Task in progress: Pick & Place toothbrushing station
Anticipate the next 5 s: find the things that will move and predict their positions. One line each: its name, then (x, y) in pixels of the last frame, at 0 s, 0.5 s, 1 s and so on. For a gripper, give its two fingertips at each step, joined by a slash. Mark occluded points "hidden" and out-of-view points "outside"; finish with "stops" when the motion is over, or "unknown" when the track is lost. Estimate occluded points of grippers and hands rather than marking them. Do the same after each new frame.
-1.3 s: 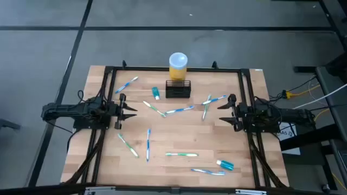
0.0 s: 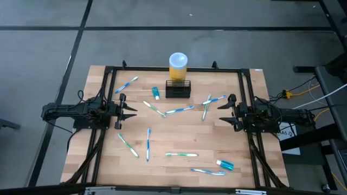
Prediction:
robot's left gripper: (138, 112)/(137, 115) (138, 112)/(137, 115) (138, 107)/(138, 110) (126, 93)/(125, 95) (119, 88)/(116, 90) (103, 70)/(101, 74) (124, 56)/(125, 60) (123, 57)/(125, 61) (127, 63)/(128, 67) stops
robot's right gripper: (219, 118)/(217, 109) (219, 113)/(218, 104) (222, 100)/(220, 96) (228, 93)/(224, 92) (260, 92)/(253, 81) (279, 75)/(276, 62) (246, 68)/(250, 55) (213, 79)/(217, 68) (220, 76)/(220, 66) (213, 85)/(213, 75) (222, 74)/(222, 73)

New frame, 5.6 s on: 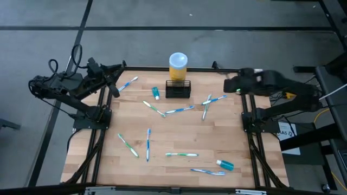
blue and white toothbrush: (214, 100) (214, 100) (214, 100) (214, 100) (213, 100) (213, 100) (211, 101) (209, 101) (202, 97) (194, 92) (181, 87)
robot's left gripper: (122, 65)/(125, 68) (122, 68)/(125, 71) (123, 69)/(125, 72) (124, 70)/(126, 73) (124, 70)/(126, 73) (124, 70)/(126, 73) (124, 70)/(126, 73) (123, 69)/(126, 72) (122, 67)/(125, 70) (127, 74)/(128, 77) (133, 79)/(135, 82)
robot's right gripper: (231, 86)/(240, 87) (222, 97)/(226, 102) (224, 93)/(227, 98) (225, 94)/(228, 97) (223, 94)/(227, 97) (224, 95)/(228, 98) (224, 95)/(225, 96) (220, 91)/(220, 91) (214, 80)/(214, 80) (197, 77)/(197, 77) (175, 79)/(175, 79)

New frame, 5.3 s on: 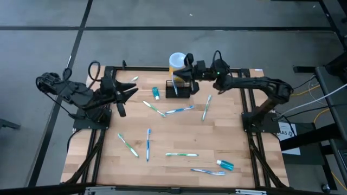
blue and white toothbrush: (174, 83) (171, 80) (168, 77) (166, 76) (166, 78) (167, 79) stops
robot's left gripper: (136, 85)/(138, 88) (133, 85)/(135, 89) (133, 86)/(135, 89) (135, 90)/(137, 93) (136, 92)/(137, 95) (137, 94)/(138, 97) (136, 95)/(137, 99) (133, 93)/(135, 96) (132, 94)/(133, 97) (130, 89)/(133, 92) (129, 89)/(132, 91)
robot's right gripper: (173, 72)/(173, 71) (172, 62)/(172, 62) (168, 60)/(168, 60) (165, 65)/(165, 65) (164, 69)/(164, 69) (164, 70)/(164, 69) (164, 69)/(166, 67) (163, 72)/(166, 67) (191, 94)/(195, 90) (210, 99)/(212, 99) (212, 91)/(219, 92)

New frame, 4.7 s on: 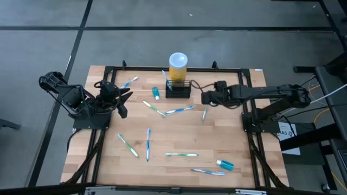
pale green and white toothbrush: (207, 108) (207, 108) (207, 108) (207, 108) (204, 108) hidden hidden hidden (190, 71) (189, 72) (186, 74)
robot's right gripper: (212, 95)/(216, 95) (213, 95)/(220, 95) (207, 99)/(213, 100) (207, 97)/(212, 98) (206, 93)/(206, 93) (208, 75)/(208, 75) (204, 57)/(204, 57) (196, 54)/(196, 54) (194, 56)/(194, 56) (193, 60)/(193, 60) (193, 60)/(193, 60)

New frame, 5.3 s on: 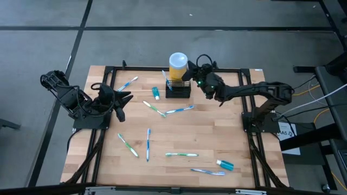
robot's left gripper: (131, 92)/(133, 95) (131, 92)/(133, 95) (131, 92)/(133, 95) (131, 93)/(133, 96) (131, 93)/(133, 96) (131, 93)/(133, 96) (132, 95)/(134, 97) (133, 96)/(135, 99) (122, 92)/(124, 95) (129, 116)/(132, 119) (136, 113)/(140, 115)
robot's right gripper: (189, 61)/(189, 61) (186, 59)/(186, 59) (186, 59)/(186, 59) (187, 62)/(187, 62) (192, 65)/(192, 65) (193, 63)/(193, 63) (190, 68)/(191, 68) (191, 66)/(194, 67) (204, 79)/(206, 77) (201, 103)/(202, 100) (202, 115)/(203, 112)

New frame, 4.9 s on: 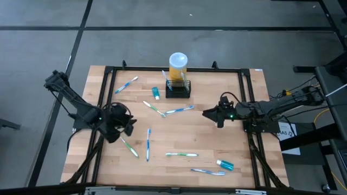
small teal tube with white cap: (156, 93) (156, 93) (156, 93) (156, 93) (156, 93) (156, 93) (156, 93) (156, 95) (156, 109) (152, 136) (148, 139)
robot's left gripper: (134, 116)/(137, 119) (145, 103)/(149, 102) (150, 100)/(156, 99) (153, 102)/(160, 100) (154, 98)/(161, 97) (154, 100)/(160, 99) (154, 98)/(158, 97) (156, 101)/(159, 100) (154, 114)/(156, 114) (145, 142)/(147, 143) (142, 135)/(144, 136)
robot's right gripper: (202, 114)/(203, 112) (202, 112)/(203, 109) (203, 109)/(204, 107) (204, 108)/(205, 105) (206, 107)/(206, 104) (206, 106)/(206, 104) (206, 106)/(206, 104) (206, 106)/(206, 104) (208, 108)/(208, 105) (209, 107)/(209, 105) (211, 108)/(210, 105)

